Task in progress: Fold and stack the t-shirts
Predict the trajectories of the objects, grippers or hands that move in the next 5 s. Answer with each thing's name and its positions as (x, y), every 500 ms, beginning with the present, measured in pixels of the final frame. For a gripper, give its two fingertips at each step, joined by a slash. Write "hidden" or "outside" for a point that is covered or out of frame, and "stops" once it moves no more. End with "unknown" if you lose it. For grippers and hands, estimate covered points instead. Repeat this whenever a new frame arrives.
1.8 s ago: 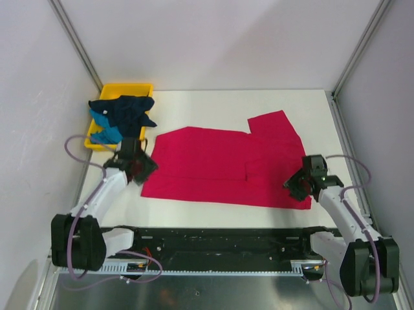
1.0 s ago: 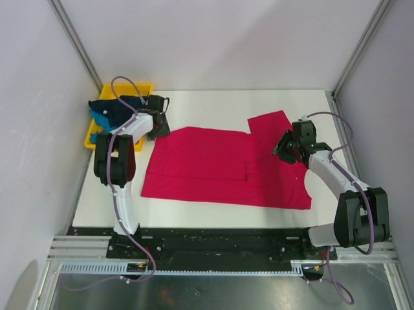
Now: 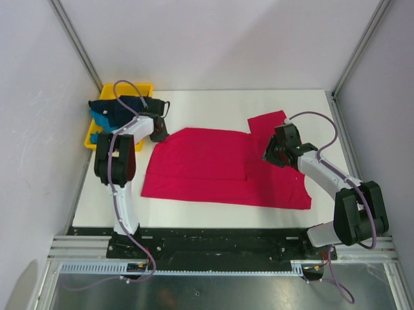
robot's left gripper: (162, 141)/(162, 141) (175, 158)/(180, 158) (164, 146)/(176, 143) (166, 150)/(173, 147) (176, 146)/(176, 146) (186, 159)/(188, 159) (183, 157)/(192, 156) (182, 154)/(190, 152) (185, 156)/(191, 154) (192, 163)/(198, 161) (193, 163)/(198, 162)

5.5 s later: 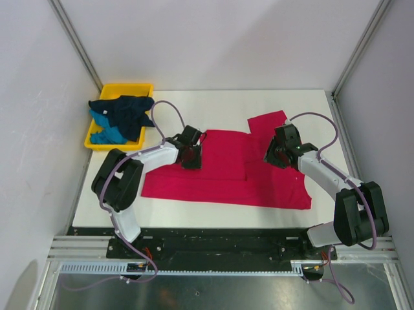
robot's left gripper: (195, 168)/(200, 168) (197, 164)/(202, 164) (195, 164)/(201, 165) (197, 165)/(202, 166) (196, 166)/(200, 166) (194, 157)/(194, 157) (183, 139)/(183, 139) (175, 126)/(175, 126) (173, 125)/(173, 125) stops
robot's right gripper: (264, 160)/(272, 163) (265, 160)/(272, 163) (265, 160)/(272, 163) (265, 160)/(272, 163) (266, 160)/(273, 163) (269, 156)/(276, 160) (281, 134)/(287, 138) (287, 109)/(291, 113) (284, 103)/(289, 106) (282, 111)/(287, 114) (280, 115)/(283, 117)

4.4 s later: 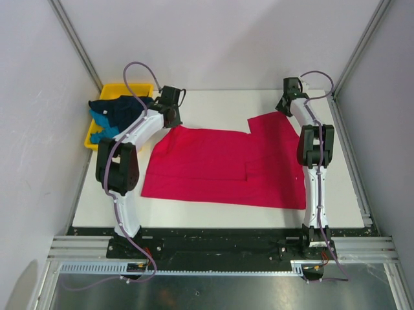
red t-shirt: (232, 166) (232, 166) (232, 166) (231, 165) (230, 165) (228, 164) (225, 170) (224, 173) stops
robot's left gripper: (173, 124)/(173, 124) (172, 124)/(172, 124) (171, 124)/(171, 124) (168, 116)/(168, 116) (164, 117)/(164, 117) (161, 122)/(161, 122) (158, 124)/(158, 124) (149, 135)/(158, 132) (151, 150)/(158, 146) (157, 144)/(162, 141) (158, 145)/(162, 142)
robot's right gripper: (282, 111)/(287, 114) (281, 114)/(284, 116) (281, 116)/(281, 116) (287, 117)/(287, 117) (286, 116)/(286, 116) (289, 124)/(289, 124) (292, 155)/(292, 155) (292, 164)/(292, 164) (294, 167)/(294, 167) (291, 166)/(291, 166) (290, 166)/(290, 166)

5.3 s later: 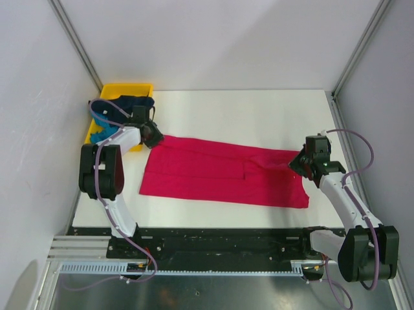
robot's left gripper: (158, 143)/(162, 140) (158, 144)/(162, 141) (159, 140)/(160, 140) (159, 129)/(159, 129) (154, 131)/(154, 131) (151, 159)/(158, 155) (149, 164)/(154, 160) (149, 165)/(152, 162) (148, 162)/(151, 159) (151, 157)/(151, 157) (149, 152)/(149, 152)
robot's right gripper: (290, 165)/(290, 165) (290, 165)/(290, 165) (291, 165)/(291, 165) (295, 162)/(295, 162) (298, 167)/(298, 167) (297, 175)/(297, 175) (295, 172)/(295, 172) stops

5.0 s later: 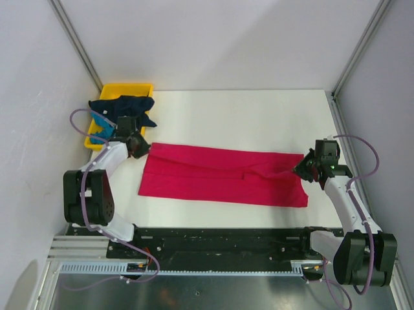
robot's left gripper: (148, 151)/(148, 151) (143, 154)/(143, 154) (145, 166)/(145, 166) (144, 165)/(144, 165) (142, 166)/(142, 166) (143, 168)/(143, 168) (142, 168)/(142, 168) (142, 168)/(142, 168) (141, 168)/(141, 168) (139, 170)/(142, 167) (136, 168)/(149, 160)
robot's right gripper: (293, 170)/(293, 170) (296, 169)/(296, 169) (298, 172)/(298, 172) (298, 173)/(298, 173) (294, 184)/(294, 184) (291, 187)/(291, 187) (288, 192)/(288, 192) (287, 189)/(287, 189) (289, 182)/(289, 182) (283, 192)/(287, 196) (271, 171)/(276, 175)

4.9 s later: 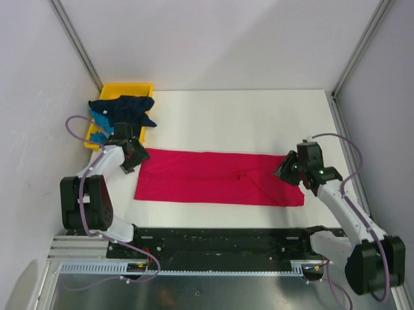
red t-shirt: (220, 178) (220, 178) (220, 178) (220, 178) (220, 178) (220, 178) (220, 178) (220, 178) (220, 178) (220, 177) (221, 169)
robot's left gripper: (134, 169)/(146, 161) (155, 168)/(168, 162) (156, 168)/(170, 162) (156, 168)/(170, 162) (158, 168)/(171, 163) (159, 168)/(173, 163) (160, 169)/(175, 164) (163, 169)/(177, 164) (163, 169)/(177, 165) (166, 169)/(180, 165) (171, 171)/(185, 168)
robot's right gripper: (274, 173)/(280, 177) (264, 166)/(270, 169) (262, 168)/(263, 169) (257, 170)/(257, 170) (249, 178)/(249, 178) (249, 174)/(259, 176) (267, 187)/(272, 191) (277, 199)/(281, 204) (283, 203)/(286, 208) (286, 200)/(288, 205) (295, 156)/(297, 159)

